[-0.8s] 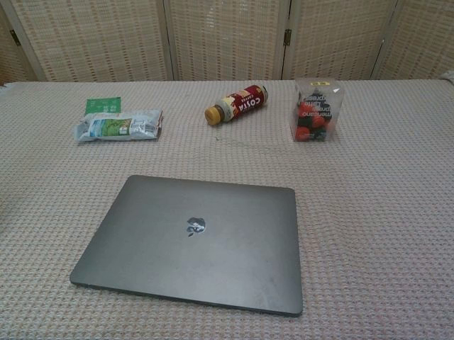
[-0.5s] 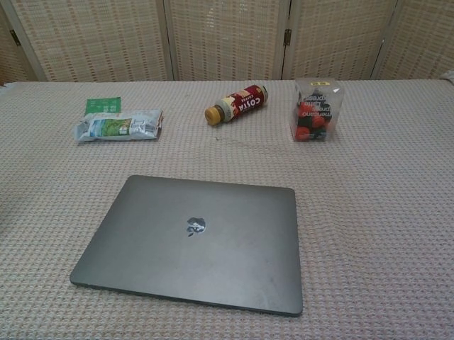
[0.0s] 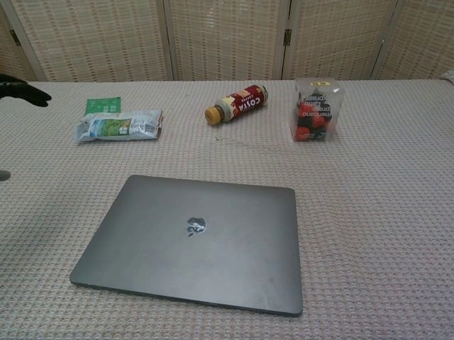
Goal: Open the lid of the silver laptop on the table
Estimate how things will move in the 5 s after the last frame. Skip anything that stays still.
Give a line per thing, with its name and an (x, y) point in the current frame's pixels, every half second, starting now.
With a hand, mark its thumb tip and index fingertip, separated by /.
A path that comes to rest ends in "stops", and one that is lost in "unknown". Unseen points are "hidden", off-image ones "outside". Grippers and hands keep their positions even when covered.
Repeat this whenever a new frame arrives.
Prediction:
silver laptop: (197, 242) (197, 242) (197, 242) (197, 242) (197, 242) (200, 234) (206, 219) (212, 206) (218, 198) (216, 195) (216, 192)
left robot hand: (9, 175)/(48, 105) (106, 237)/(184, 166) (140, 275)/(222, 206) (167, 305)/(252, 238) (171, 307)/(254, 235) (179, 293)/(249, 231) (190, 253)/(246, 209) (202, 184)/(248, 138) (211, 156)/(254, 107) (211, 151)/(253, 104) (211, 149)/(251, 103)
right robot hand: outside outside outside outside outside outside outside outside (453, 263)/(380, 212) (355, 254)/(295, 219) (309, 255)/(256, 228)

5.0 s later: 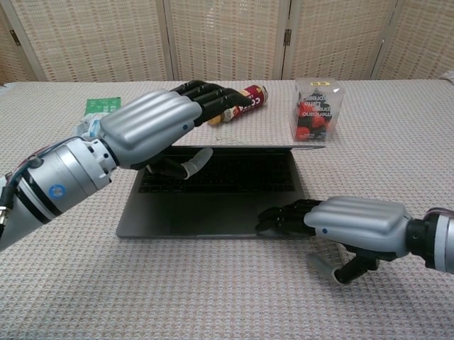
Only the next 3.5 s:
silver laptop: (216, 192) (214, 178) (212, 157) (213, 145) (213, 134) (211, 132) (216, 133) (216, 133)
left robot hand: (211, 149)/(251, 103) (203, 127)/(240, 83) (185, 103)/(212, 45) (171, 81)/(187, 24) (158, 61)/(165, 8) (149, 58)/(150, 8) (143, 63)/(147, 13) (74, 81)/(85, 20)
right robot hand: (309, 255)/(256, 228) (303, 254)/(251, 229) (299, 253)/(250, 227) (297, 250)/(249, 225) (296, 247)/(247, 223) (294, 244)/(247, 221) (300, 247)/(252, 222) (383, 179)/(329, 144)

